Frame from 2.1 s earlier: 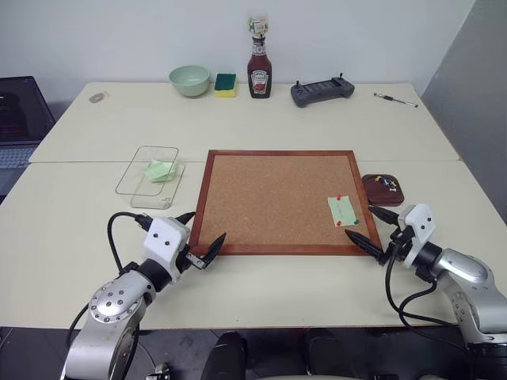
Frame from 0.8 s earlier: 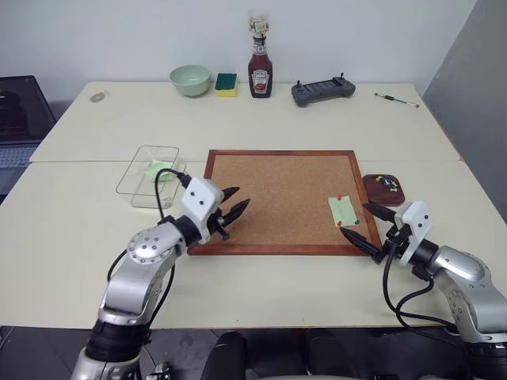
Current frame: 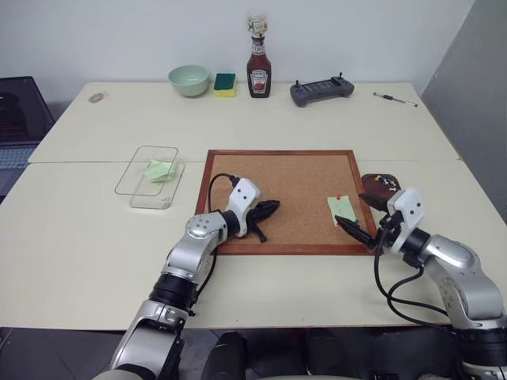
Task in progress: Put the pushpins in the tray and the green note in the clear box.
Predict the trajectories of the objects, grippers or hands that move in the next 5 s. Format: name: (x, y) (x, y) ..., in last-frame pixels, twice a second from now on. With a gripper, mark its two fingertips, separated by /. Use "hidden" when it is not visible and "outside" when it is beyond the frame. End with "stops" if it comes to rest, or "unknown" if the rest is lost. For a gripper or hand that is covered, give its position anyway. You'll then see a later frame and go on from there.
red pushpin: (339, 197) (341, 198) (341, 197) hidden (350, 187) (372, 175) (381, 181) stops
right gripper: (334, 216)/(358, 195) (330, 199)/(353, 182) (337, 196)/(348, 187) (338, 195)/(342, 190) (348, 186)/(349, 184) (371, 175)/(372, 172) (379, 183)/(384, 178) (380, 191)/(393, 180) (370, 210)/(385, 194) (352, 225)/(361, 213) (354, 222)/(355, 220)

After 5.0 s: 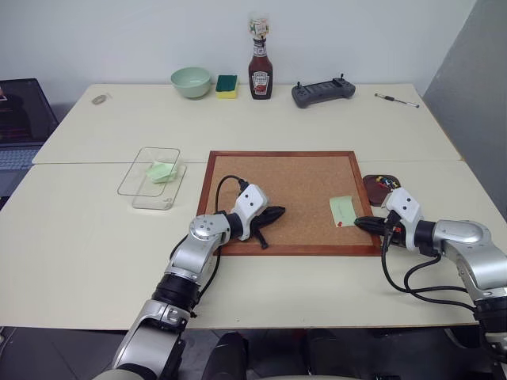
green pushpin: (356, 222) (357, 222) (360, 213) (370, 195) (378, 182) (379, 183) (379, 183) (379, 183) (379, 183) (379, 183) hidden
red pushpin: (340, 224) (340, 224) (340, 224) (340, 224) (340, 224) (340, 224) (340, 224) (340, 224) (340, 220) (341, 215) (337, 208)
green paper note: (344, 211) (344, 211) (343, 211) (342, 211) (342, 211) (342, 211) (342, 211) (342, 211) (343, 209) (344, 207) (341, 199)
right gripper: (354, 222)/(355, 220) (355, 222)/(356, 219) (358, 213)/(359, 211) (368, 195)/(369, 193) (377, 185)/(383, 177) (376, 194)/(397, 173) (356, 209)/(371, 192) (335, 225)/(345, 210) (337, 219)/(342, 211) (339, 214)/(340, 211) (336, 208)/(336, 205)

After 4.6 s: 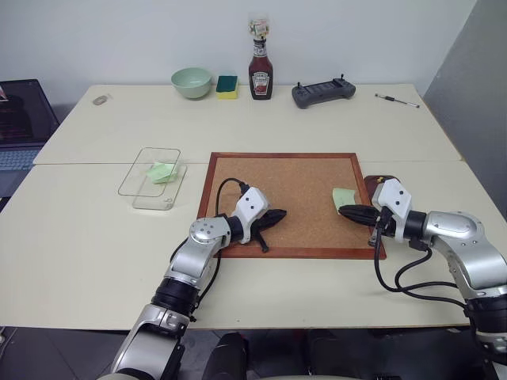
red pushpin: (340, 211) (336, 207) (332, 205) (325, 203) (321, 200) (319, 197) (320, 187) (321, 177) (328, 169) (372, 178) (383, 183)
green paper note: (345, 201) (340, 198) (334, 196) (328, 193) (322, 191) (319, 192) (320, 196) (320, 200) (317, 199) (301, 194) (297, 193)
left gripper: (286, 211)/(288, 212) (284, 198)/(291, 209) (290, 181)/(299, 207) (304, 171)/(309, 209) (316, 174)/(315, 211) (322, 180)/(321, 209) (325, 189)/(323, 207) (327, 199)/(325, 205) (325, 201)/(324, 203) (309, 195)/(307, 199) (306, 193)/(303, 197)
right gripper: (338, 210)/(339, 208) (335, 207)/(336, 205) (330, 205)/(331, 202) (324, 203)/(325, 200) (319, 200)/(320, 198) (318, 197)/(319, 195) (319, 187)/(320, 185) (320, 177)/(320, 174) (327, 169)/(328, 166) (370, 178)/(372, 176) (380, 185)/(388, 176)

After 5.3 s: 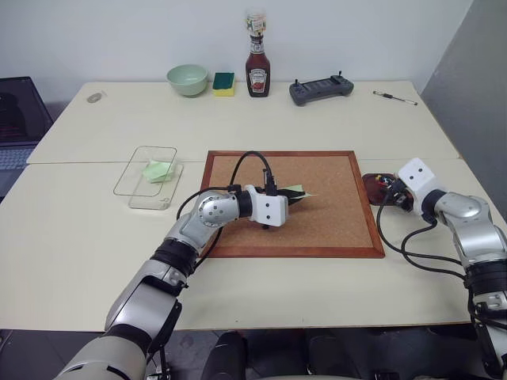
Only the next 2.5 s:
green paper note: (296, 192) (258, 149) (139, 150) hidden hidden (161, 169)
left gripper: (306, 193)/(303, 197) (265, 147)/(265, 150) (143, 151)/(146, 153) (157, 156)/(167, 163) (172, 161)/(188, 173) (196, 173)/(215, 188)
right gripper: (379, 188)/(393, 174) (349, 180)/(367, 156) (265, 193)/(274, 164) (275, 196)/(287, 168) (285, 199)/(299, 173) (303, 209)/(317, 184)

